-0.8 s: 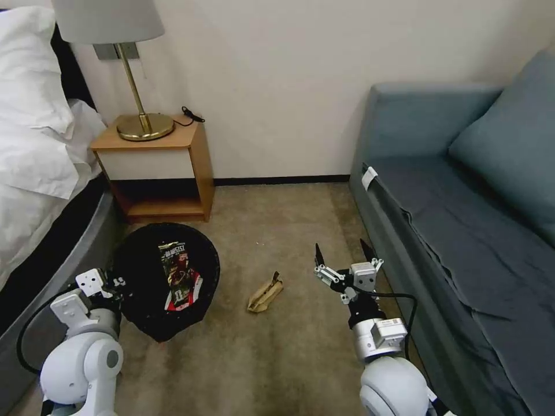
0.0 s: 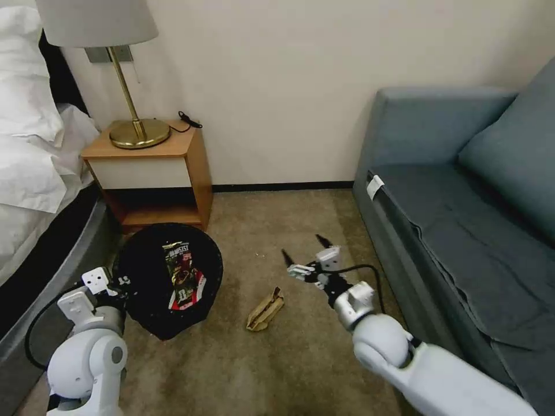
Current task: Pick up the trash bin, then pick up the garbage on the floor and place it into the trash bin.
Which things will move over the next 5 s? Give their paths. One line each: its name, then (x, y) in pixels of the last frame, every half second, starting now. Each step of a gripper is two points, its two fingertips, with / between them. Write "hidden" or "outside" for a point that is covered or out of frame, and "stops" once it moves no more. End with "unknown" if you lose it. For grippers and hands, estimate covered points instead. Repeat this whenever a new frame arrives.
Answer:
trash bin with black liner: (167, 280) (170, 282) (170, 283) (172, 287) (173, 287) (171, 289) (171, 289) (172, 288) (175, 287) (181, 286) (186, 285)
crumpled brown paper bag: (265, 311) (265, 311) (265, 311) (265, 311) (265, 311) (266, 310) (268, 306) (271, 293) (253, 268) (204, 243) (154, 257)
robot's left gripper: (123, 274)/(124, 274) (126, 276)/(127, 275) (127, 279)/(128, 278) (128, 282)/(129, 281) (128, 283)/(129, 282) (127, 285)/(128, 284) (128, 285)/(129, 285) (128, 284)/(129, 284) (132, 283)/(133, 282) (139, 283)/(140, 283) (144, 279)/(145, 278)
robot's right gripper: (312, 236)/(280, 253) (275, 260)/(262, 289) (268, 281)/(271, 311) (268, 295)/(273, 324) (263, 302)/(267, 331) (263, 309)/(265, 327) (269, 307)/(269, 315) (267, 301)/(267, 301) (274, 252)/(274, 252) (253, 201)/(253, 201) (153, 264)/(153, 264)

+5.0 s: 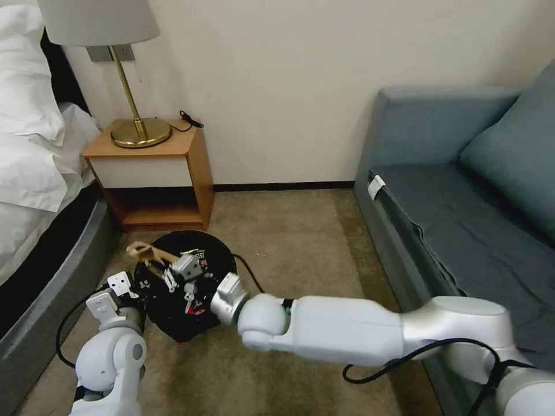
trash bin with black liner: (186, 285) (186, 284) (186, 284) (192, 297) (194, 306) stops
crumpled brown paper bag: (154, 257) (168, 258) (190, 284) (204, 300) (208, 307) stops
robot's left gripper: (144, 279)/(145, 278) (144, 278)/(145, 278) (143, 277)/(144, 277) (155, 295)/(156, 295) (157, 309)/(158, 309) (138, 276)/(157, 269) (147, 254)/(185, 255) (155, 256)/(194, 258) (153, 261)/(193, 261) stops
robot's right gripper: (153, 264)/(153, 264) (173, 259)/(164, 268) (188, 243)/(163, 268) (215, 197)/(180, 221) (239, 195)/(205, 217) (271, 191)/(237, 208) (381, 170)/(336, 172) (484, 234)/(420, 220) (424, 257)/(370, 247) stops

